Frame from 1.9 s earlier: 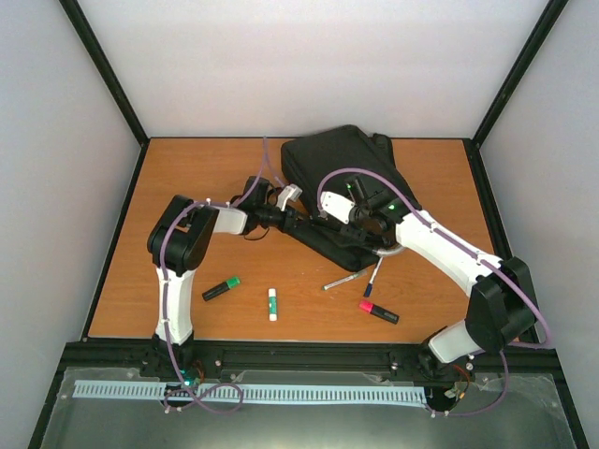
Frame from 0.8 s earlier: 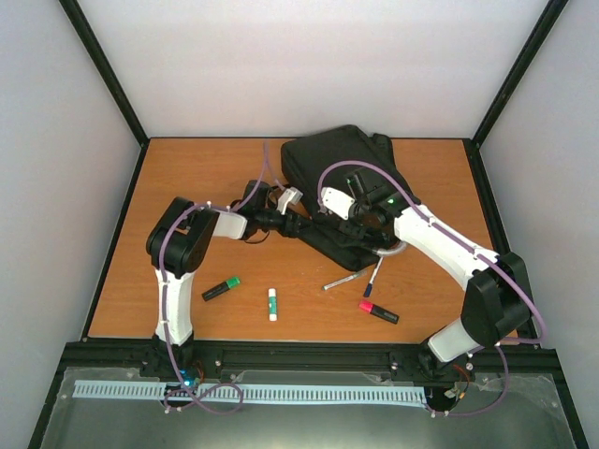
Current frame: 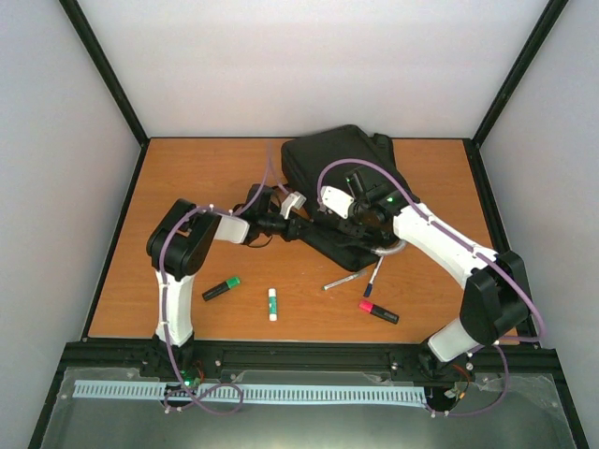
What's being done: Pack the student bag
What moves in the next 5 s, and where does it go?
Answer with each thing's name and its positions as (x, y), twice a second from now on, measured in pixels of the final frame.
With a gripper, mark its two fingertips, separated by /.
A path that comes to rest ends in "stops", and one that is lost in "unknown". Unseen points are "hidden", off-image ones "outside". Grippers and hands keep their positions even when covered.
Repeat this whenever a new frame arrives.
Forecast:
black backpack: (346, 194) (346, 193) (345, 193) (345, 193) (345, 193) (344, 192) (342, 193) (334, 191) (321, 189) (315, 188) (314, 188)
robot's left gripper: (314, 228)/(315, 229) (312, 229)/(312, 230) (309, 228)/(311, 229) (308, 228)/(310, 229) (305, 230)/(305, 230) (311, 243)/(311, 243) (313, 247)/(313, 248) (307, 246)/(307, 246) (302, 251)/(303, 251) (318, 253)/(318, 253) (303, 252)/(315, 257)
robot's right gripper: (341, 216)/(341, 215) (340, 220)/(341, 218) (339, 222)/(340, 221) (339, 223)/(339, 222) (338, 226)/(338, 225) (333, 245)/(335, 240) (353, 225)/(363, 214) (362, 229)/(372, 219) (341, 222)/(350, 211) (335, 219)/(343, 209) (343, 214)/(354, 202)

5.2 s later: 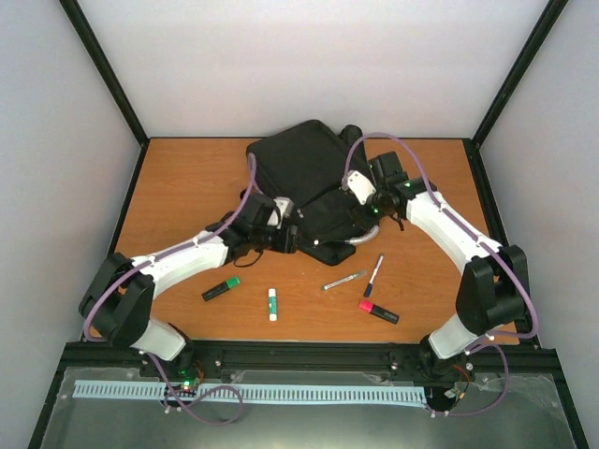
black backpack: (314, 188) (314, 189) (314, 189) (307, 192) (288, 194) stops
robot's left gripper: (285, 235)/(303, 238) (252, 196)/(270, 186) (264, 193)/(273, 187) (262, 198)/(264, 197) (253, 223)/(258, 218) (243, 233)/(271, 219) (240, 169)/(272, 164) (315, 203)/(330, 217) (326, 228)/(334, 246) (324, 222)/(328, 230) (330, 221)/(331, 222)
robot's right gripper: (349, 219)/(360, 207) (345, 245)/(354, 233) (343, 250)/(353, 239) (343, 244)/(352, 234) (342, 220)/(353, 211) (377, 217)/(391, 208) (370, 215)/(394, 197) (369, 236)/(387, 223) (373, 232)/(391, 220) (373, 233)/(390, 223) (366, 234)/(378, 226)

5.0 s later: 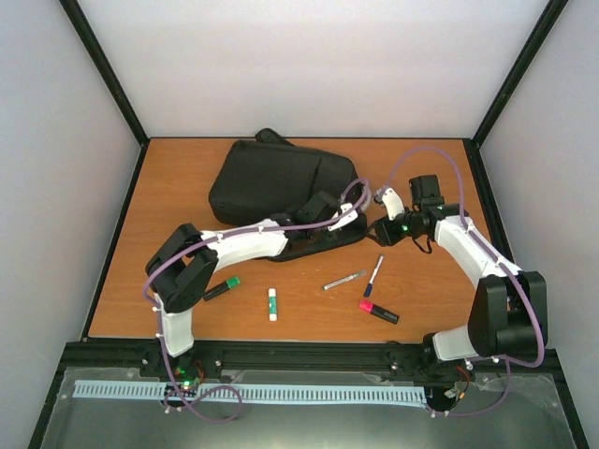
black backpack: (287, 195) (288, 196) (289, 196) (289, 196) (290, 197) (290, 198) (292, 206) (292, 209) (293, 210) (305, 200) (315, 198)
robot's left gripper: (331, 221)/(331, 222) (332, 216)/(333, 217) (333, 216)/(333, 217) (332, 215)/(333, 216) (332, 215)/(333, 216) (331, 226)/(332, 227) (330, 248)/(331, 248) (292, 245)/(308, 253) (249, 255)/(265, 253) (257, 227)/(270, 224) (249, 203)/(272, 200)
robot's right gripper: (365, 233)/(377, 226) (350, 230)/(359, 223) (337, 229)/(346, 221) (338, 222)/(344, 217) (340, 221)/(341, 221) (350, 228)/(351, 227) (368, 227)/(368, 227) (372, 224)/(373, 223) (371, 226)/(371, 226) (350, 244)/(350, 243) (331, 252)/(331, 252)

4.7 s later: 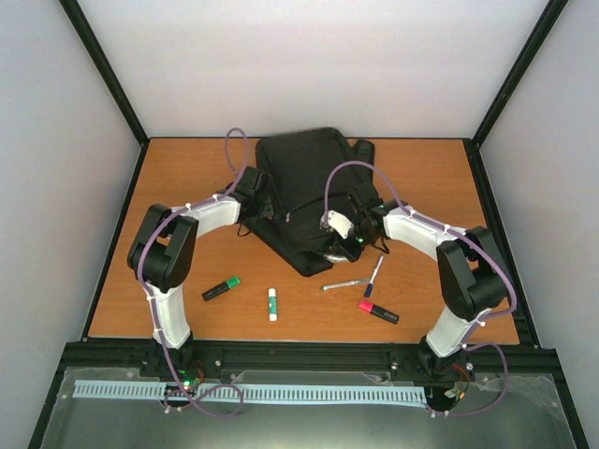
robot's left gripper: (256, 210)/(272, 207) (270, 209)/(290, 213) (290, 233)/(305, 246) (302, 236)/(308, 242) (302, 233)/(302, 234) (292, 228)/(293, 228) (275, 211)/(290, 219) (315, 219)/(328, 232) (333, 222)/(342, 237) (343, 230)/(347, 239) (341, 230)/(341, 232)
robot's right gripper: (333, 253)/(333, 252) (331, 252)/(332, 251) (331, 251)/(332, 251) (331, 252)/(331, 251) (352, 244)/(352, 244) (379, 230)/(379, 230) (353, 237)/(353, 237) (346, 240)/(347, 240) (346, 240)/(346, 240) (347, 240)/(347, 239) (356, 237)/(356, 236)

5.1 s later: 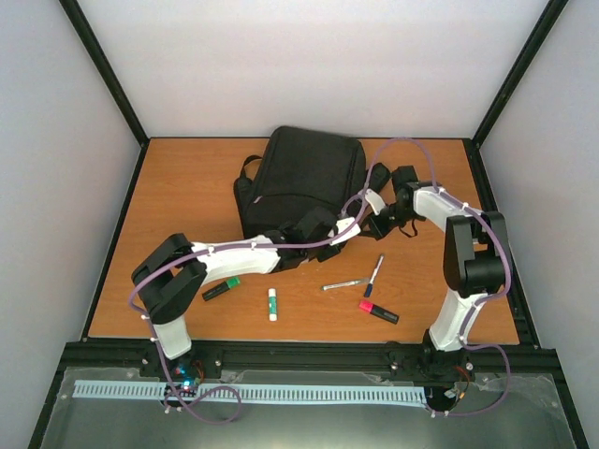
black backpack: (305, 193) (304, 195) (304, 195) (304, 195) (304, 195) (306, 195) (317, 194) (340, 196) (359, 197) stops
robot's left gripper: (338, 231)/(339, 233) (332, 236)/(333, 237) (323, 221)/(340, 243) (280, 186)/(314, 202) (220, 183)/(255, 177) (240, 189)/(270, 181) (280, 177)/(303, 173) (310, 171)/(334, 174) (299, 183)/(324, 192) (308, 249)/(324, 264) (332, 273)/(341, 288)
robot's right gripper: (358, 233)/(358, 233) (359, 225)/(360, 224) (365, 221)/(370, 217) (370, 195)/(384, 183) (371, 195)/(396, 177) (366, 241)/(383, 225) (366, 246)/(383, 229) (366, 245)/(383, 229) (368, 243)/(385, 226) (376, 239)/(396, 224) (390, 231)/(414, 219)

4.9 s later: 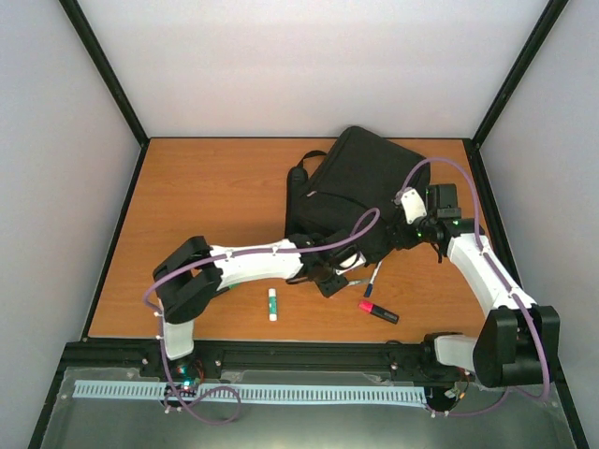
silver pen: (344, 284) (344, 284) (343, 282) (338, 272) (331, 252) (326, 222) (337, 217) (340, 216) (342, 205) (337, 212) (339, 213)
robot's left gripper: (329, 272)/(339, 288) (340, 278)/(346, 289) (340, 280)/(342, 283) (327, 278)/(330, 281) (324, 258)/(327, 261) (320, 226)/(323, 228) (337, 219)/(340, 220) (339, 224)/(342, 225) (342, 206)/(349, 209) (322, 220)/(334, 225) (334, 216)/(337, 217)
robot's right gripper: (388, 233)/(411, 220) (392, 229)/(417, 219) (397, 223)/(423, 213) (390, 218)/(412, 204) (366, 216)/(382, 203) (363, 205)/(370, 198) (366, 199)/(367, 198) (368, 198)/(368, 197) (365, 201)/(366, 201) stops

